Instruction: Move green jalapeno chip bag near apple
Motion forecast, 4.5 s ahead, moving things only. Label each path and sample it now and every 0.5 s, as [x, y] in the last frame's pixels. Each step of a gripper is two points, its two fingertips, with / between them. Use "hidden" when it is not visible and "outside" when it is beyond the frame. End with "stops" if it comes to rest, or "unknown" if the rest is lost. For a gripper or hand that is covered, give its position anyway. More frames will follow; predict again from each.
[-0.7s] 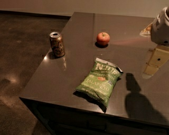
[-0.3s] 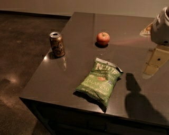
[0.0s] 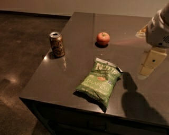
green jalapeno chip bag: [100, 82] [100, 82] [100, 82] [100, 82] [99, 80] [99, 76] [104, 68] [108, 56] [112, 48] [115, 44]
robot gripper: [141, 78]/[137, 36] [129, 79]/[126, 41] [121, 83]/[119, 48] [115, 87]/[113, 55] [111, 84]/[109, 63] [108, 76]/[108, 68] [111, 62]/[110, 59] [115, 51]/[114, 47] [119, 43]/[118, 39] [122, 39]/[121, 36]

